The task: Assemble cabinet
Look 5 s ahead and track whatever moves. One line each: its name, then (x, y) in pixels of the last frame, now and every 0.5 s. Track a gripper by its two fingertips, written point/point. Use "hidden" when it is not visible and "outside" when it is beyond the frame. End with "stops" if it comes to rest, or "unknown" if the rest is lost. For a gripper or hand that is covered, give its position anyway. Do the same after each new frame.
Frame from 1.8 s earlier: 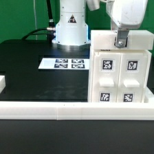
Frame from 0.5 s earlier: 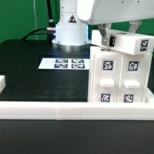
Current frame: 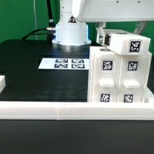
white cabinet body with doors: (119, 78) (118, 78) (120, 78) (122, 78) (123, 79) stops
gripper: (107, 43)/(131, 42) (106, 43)/(133, 44) (110, 42)/(136, 45) (118, 43)/(138, 46) (118, 43)/(141, 46) (120, 33)/(147, 33) (118, 33)/(151, 33) (115, 32)/outside (115, 32)/outside (116, 31)/(150, 27) (119, 33)/(142, 28)

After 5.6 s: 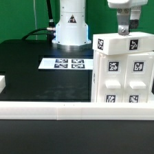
white cabinet top: (125, 43) (125, 43) (125, 43) (126, 44) (126, 44) (126, 44) (127, 44) (128, 44) (125, 44) (123, 44) (124, 44)
gripper: (124, 33)/(132, 29) (128, 37)/(120, 32) (128, 40)/(114, 34) (125, 41)/(115, 36) (122, 41)/(117, 36) (115, 40)/(124, 36) (112, 38)/(133, 37) (111, 37)/(136, 38) (112, 37)/(139, 38) (115, 37)/(141, 38) (119, 37)/(141, 39)

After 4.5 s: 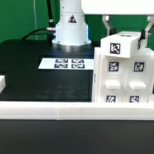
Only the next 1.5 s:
white cabinet top: (123, 44) (124, 44) (126, 43) (126, 44)
gripper: (115, 37)/(141, 38) (119, 37)/(141, 39) (124, 37)/(138, 40) (128, 36)/(134, 40)

